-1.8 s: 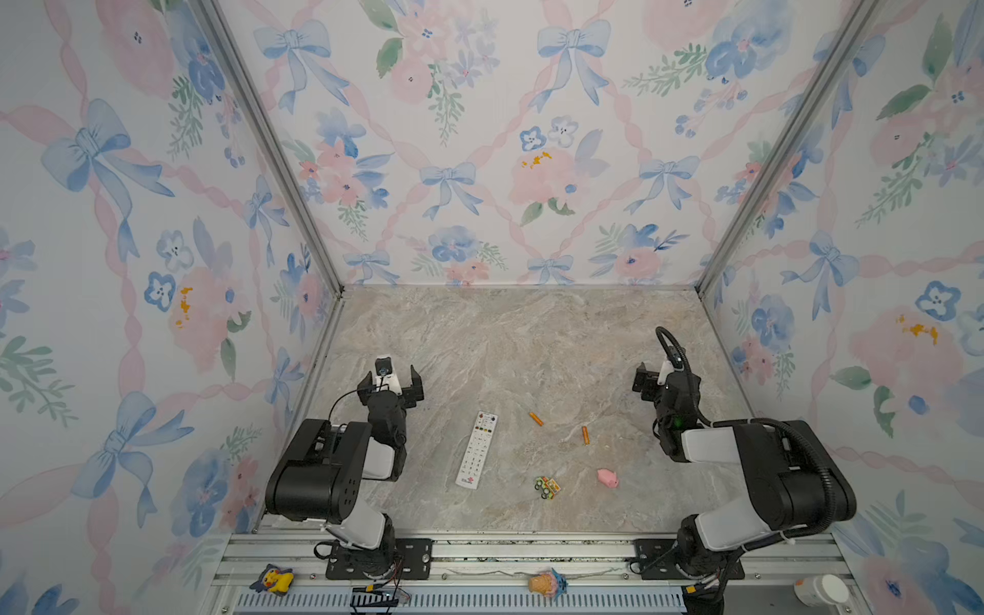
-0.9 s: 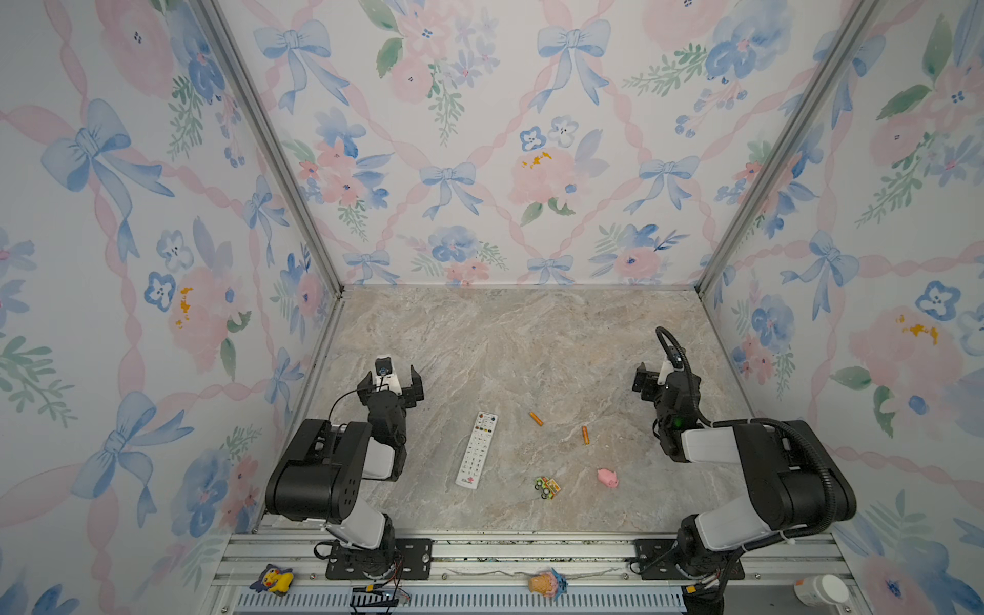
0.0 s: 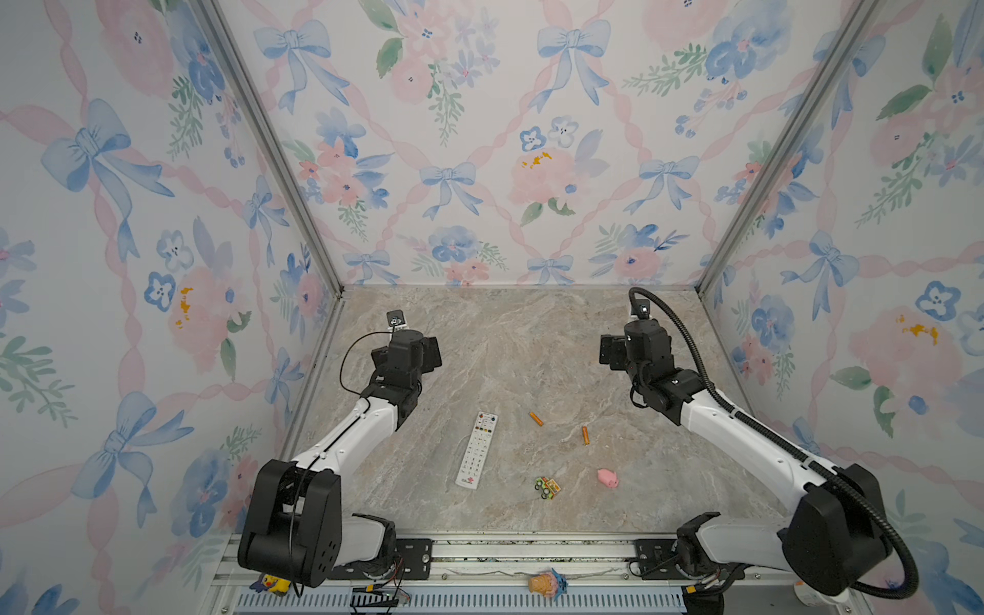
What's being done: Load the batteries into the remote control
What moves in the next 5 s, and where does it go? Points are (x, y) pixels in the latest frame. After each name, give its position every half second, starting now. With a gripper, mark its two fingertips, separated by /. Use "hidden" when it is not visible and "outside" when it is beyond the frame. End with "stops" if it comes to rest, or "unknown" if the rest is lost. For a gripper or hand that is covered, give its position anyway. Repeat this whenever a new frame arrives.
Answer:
white remote control: (477, 449) (477, 449) (477, 449) (477, 449) (477, 449) (477, 449) (479, 448) (482, 445) (497, 413) (509, 376) (520, 352)
robot's left gripper: (389, 348)/(428, 340) (448, 371)/(486, 364) (469, 414)/(507, 409) (474, 431)/(512, 431) (464, 435)/(498, 437) (466, 434)/(494, 437) (473, 437)/(491, 439) (476, 433)/(493, 434) (493, 406)/(510, 406) (501, 353)/(517, 353) (521, 328)/(532, 330)
robot's right gripper: (607, 337)/(649, 337) (593, 375)/(633, 371) (588, 385)/(627, 379) (587, 393)/(627, 386) (584, 395)/(624, 388) (583, 394)/(622, 387) (580, 392)/(619, 385) (578, 383)/(617, 377) (576, 389)/(611, 380) (555, 389)/(576, 377) (544, 384)/(556, 371)

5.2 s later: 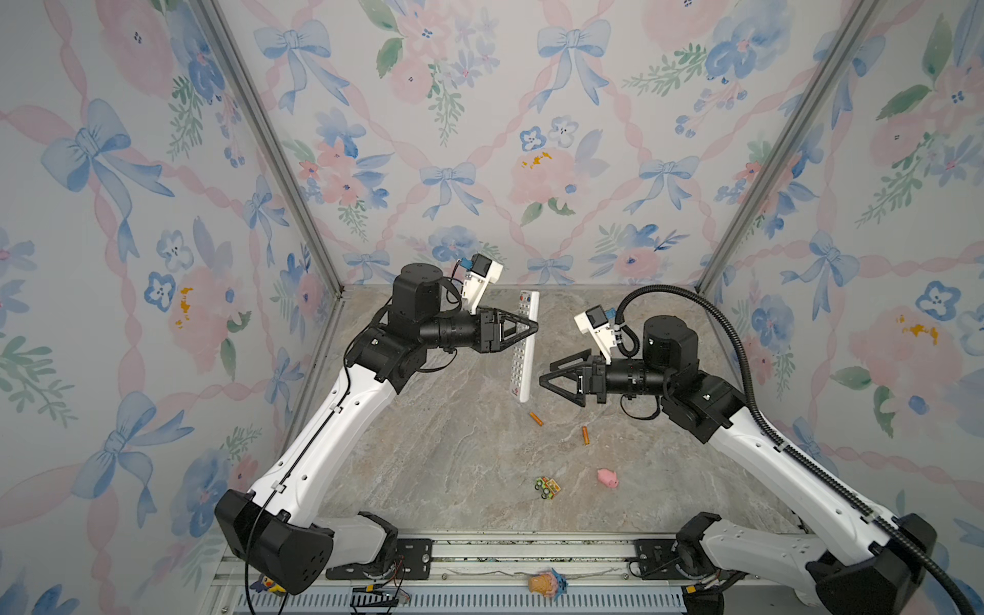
white remote control: (524, 346) (535, 334) (536, 330) (537, 326) (537, 323) (540, 326) (555, 321) (564, 323) (562, 327) (559, 332) (557, 336)
robot's left gripper: (524, 325)/(534, 327) (533, 310)/(540, 312) (535, 306)/(540, 307) (536, 304)/(541, 305) (534, 300)/(539, 301) (521, 298)/(539, 298) (504, 296)/(531, 291) (524, 309)/(552, 303) (540, 313)/(566, 308) (548, 319)/(569, 314) (557, 321)/(566, 319)
robot's right gripper: (541, 379)/(550, 367) (537, 362)/(537, 352) (535, 362)/(531, 351) (532, 364)/(527, 356) (531, 363)/(528, 357) (537, 364)/(537, 358) (551, 355)/(561, 349) (558, 358)/(572, 352) (554, 365)/(570, 358) (554, 373)/(570, 366) (553, 376)/(570, 369)

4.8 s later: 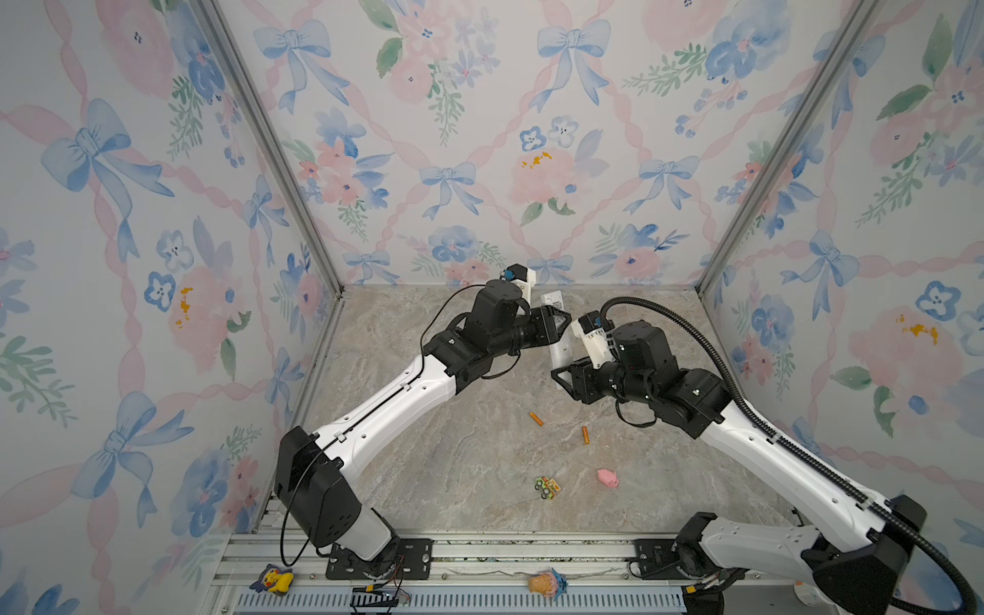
white remote control: (557, 335) (557, 338) (555, 340) (552, 345) (547, 363) (546, 375) (549, 379) (551, 382) stops
white battery cover: (561, 360) (561, 363) (560, 366) (555, 373) (550, 389) (547, 403) (549, 407) (550, 411) stops
robot's left gripper: (554, 321)/(570, 318) (559, 321)/(564, 320) (558, 322)/(563, 322) (554, 324)/(559, 323) (551, 341)/(556, 340) (551, 354)/(556, 354) (558, 361)/(563, 361) stops
robot's right gripper: (553, 374)/(569, 367) (554, 376)/(570, 369) (551, 380)/(580, 363) (554, 396)/(580, 369) (565, 398)/(586, 365) (560, 416)/(576, 378) (557, 435)/(567, 389) (557, 434)/(567, 387) (552, 438)/(560, 391) (548, 440)/(555, 392) (546, 445)/(552, 397)

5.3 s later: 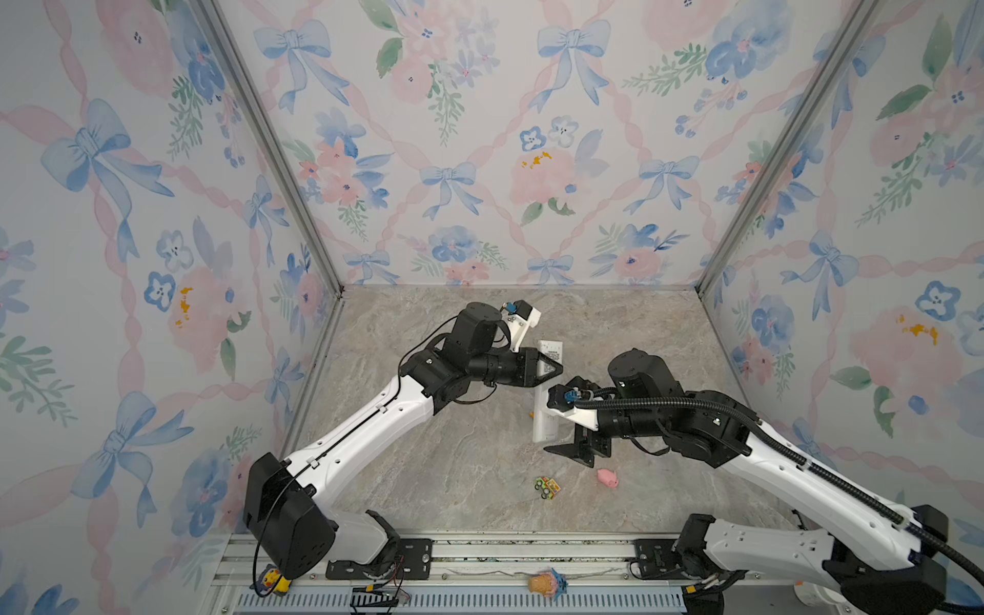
white remote control: (547, 392) (546, 397) (546, 400) (546, 401) (546, 400) (546, 398) (547, 397) (547, 396) (543, 391) (536, 384) (530, 379)
robot's left gripper: (556, 370)/(560, 370) (555, 374)/(559, 374) (555, 377)/(559, 378) (554, 378)/(559, 379) (554, 378)/(559, 379) (555, 376)/(559, 376) (555, 375)/(560, 375) (555, 375)/(560, 375) (556, 371)/(560, 371) (553, 367)/(558, 367) (526, 355)/(531, 354)
robot's right gripper: (545, 449)/(550, 401) (546, 451)/(549, 407) (547, 454)/(549, 411) (547, 452)/(549, 412) (547, 451)/(550, 412) (547, 451)/(551, 408) (547, 449)/(551, 408) (548, 450)/(552, 408) (547, 449)/(554, 402) (547, 436)/(559, 390) (574, 382)/(599, 359)

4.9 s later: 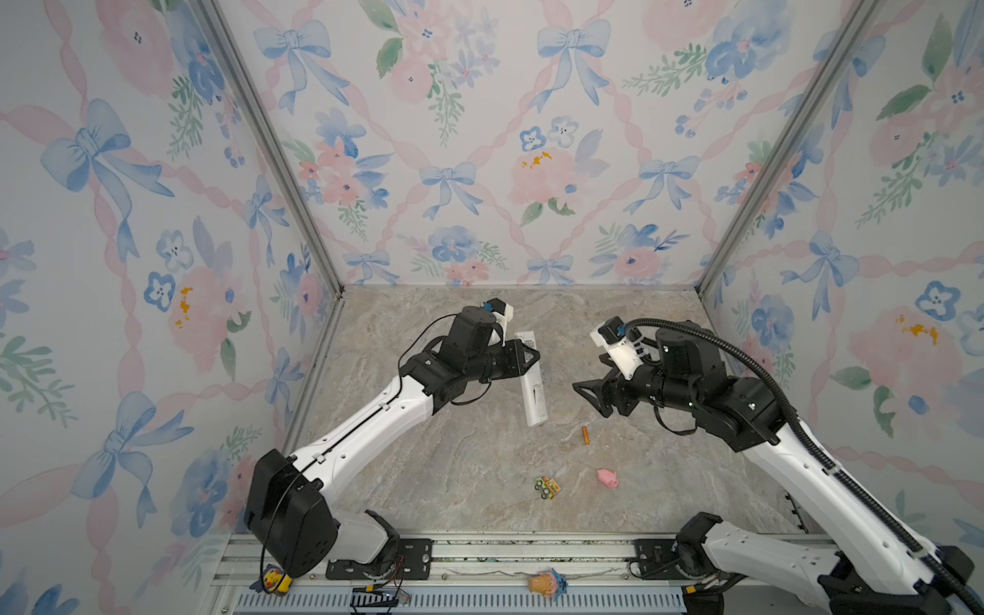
robot's right gripper: (573, 387)/(598, 360) (563, 375)/(585, 362) (550, 384)/(565, 376) (546, 389)/(559, 382) (542, 394)/(554, 388) (540, 395)/(550, 390) stops

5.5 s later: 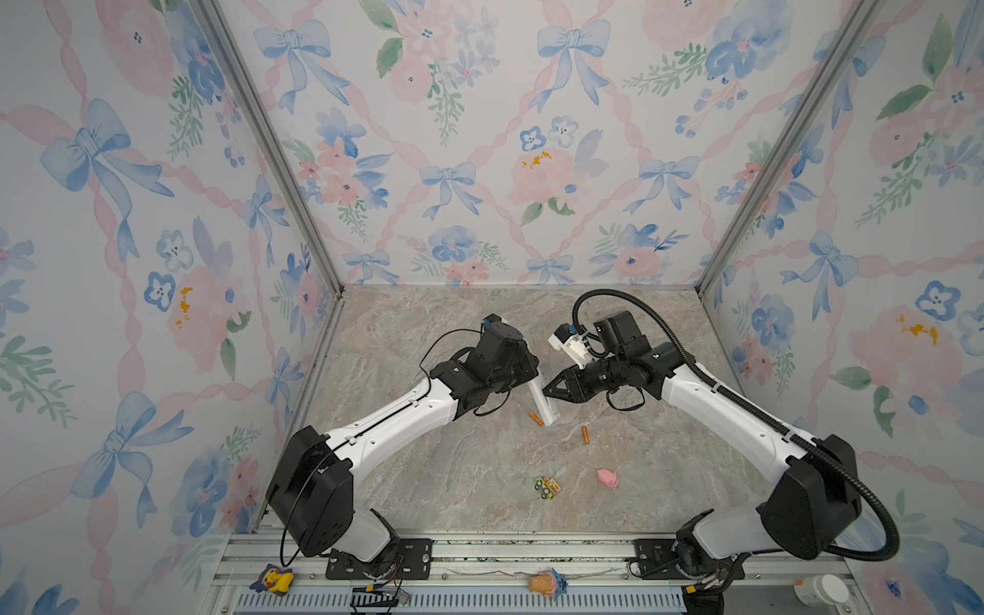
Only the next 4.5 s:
white remote control: (537, 389) (535, 392) (526, 397) (514, 396) (518, 391) (520, 400) (515, 403) (514, 404) (508, 404) (504, 404)
white battery cover: (546, 407) (547, 406) (558, 397) (580, 399) (586, 395) (590, 400) (593, 404) (593, 404) (593, 404) hidden
robot's left gripper: (531, 364)/(536, 362) (530, 367)/(535, 365) (521, 377)/(526, 374) (509, 377)/(513, 375) (515, 371)/(519, 369) (519, 380)/(523, 378) (513, 383)/(517, 382) (512, 384)/(516, 382) (505, 383)/(510, 381) (501, 383)/(505, 381)
robot's right gripper: (544, 393)/(549, 390) (541, 393)/(545, 390) (550, 385)/(556, 383) (576, 390)/(582, 389) (580, 386)/(587, 385) (583, 391)/(591, 390) (586, 395)/(594, 394) (582, 395)/(600, 393) (571, 395)/(593, 390) (566, 415)/(588, 411)

